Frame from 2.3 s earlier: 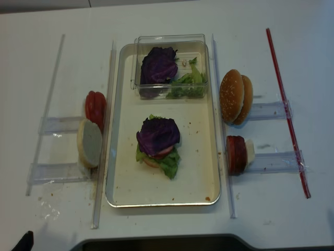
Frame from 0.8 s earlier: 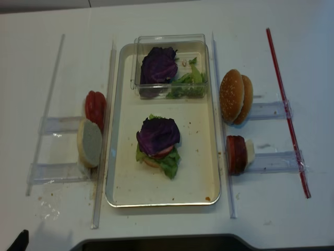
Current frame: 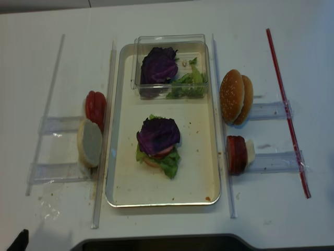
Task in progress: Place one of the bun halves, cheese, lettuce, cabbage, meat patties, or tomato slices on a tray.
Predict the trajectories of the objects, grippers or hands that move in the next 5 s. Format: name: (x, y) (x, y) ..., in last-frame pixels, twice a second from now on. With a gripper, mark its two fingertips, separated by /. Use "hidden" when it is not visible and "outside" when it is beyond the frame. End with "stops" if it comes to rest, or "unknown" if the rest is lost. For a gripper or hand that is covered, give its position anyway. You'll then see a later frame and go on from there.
right gripper: outside (332, 64)/(333, 73) (287, 61)/(323, 69) (276, 57)/(310, 65) (266, 54)/(297, 61) (255, 51)/(285, 58) (244, 51)/(272, 57) (233, 51)/(259, 55) (227, 59)/(252, 61) (222, 71)/(247, 73) (218, 80)/(242, 80)

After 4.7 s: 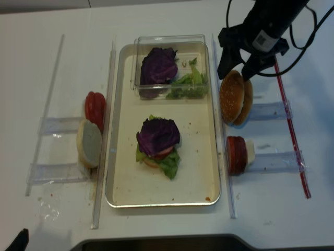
sesame bun top: (232, 96) (230, 97) (228, 97) (230, 97) (230, 97) (230, 97) (230, 97) (231, 97) (226, 92) (220, 89) (216, 99)
right gripper: (220, 75)/(245, 77) (217, 82)/(241, 82) (217, 87)/(236, 85) (221, 88)/(236, 86) (223, 89)/(236, 87) (224, 89)/(236, 87) (225, 89)/(235, 87) (225, 89)/(235, 87) (220, 84)/(231, 83) (214, 79)/(225, 80) (211, 89)/(221, 90)

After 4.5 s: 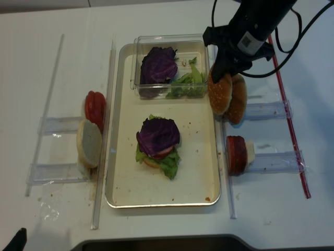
sesame bun top: (220, 88) (216, 98) (213, 108) (207, 129) (195, 134) (182, 123) (178, 116) (172, 116) (161, 119) (155, 122) (155, 126)
right gripper: (214, 79)/(225, 79) (211, 88)/(221, 90) (208, 98)/(217, 100) (203, 119)/(211, 122) (193, 123)/(201, 128) (182, 110)/(190, 118) (179, 103)/(186, 111) (173, 103)/(181, 111) (160, 105)/(169, 114) (154, 109)/(163, 116) (154, 113)/(162, 120)

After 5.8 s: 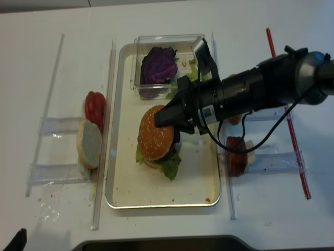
sesame bun top: (156, 132) (157, 136) (158, 134) (160, 136) (160, 136) stops
right gripper: (155, 120)/(163, 127) (151, 115)/(166, 130) (154, 107)/(171, 125) (154, 107)/(173, 129) (153, 106)/(173, 130) (153, 106)/(173, 131) (159, 103)/(178, 130) (162, 101)/(180, 127) (164, 99)/(183, 125) (166, 97)/(185, 122) (173, 82)/(198, 101)

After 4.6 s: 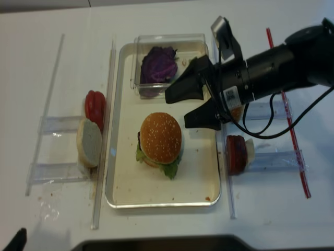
right gripper: (166, 97)/(185, 121) (175, 79)/(201, 96) (185, 61)/(216, 70) (208, 66)/(243, 64) (242, 67)/(281, 56) (267, 80)/(307, 65) (299, 76)/(333, 68) (329, 104)/(333, 98) outside outside outside

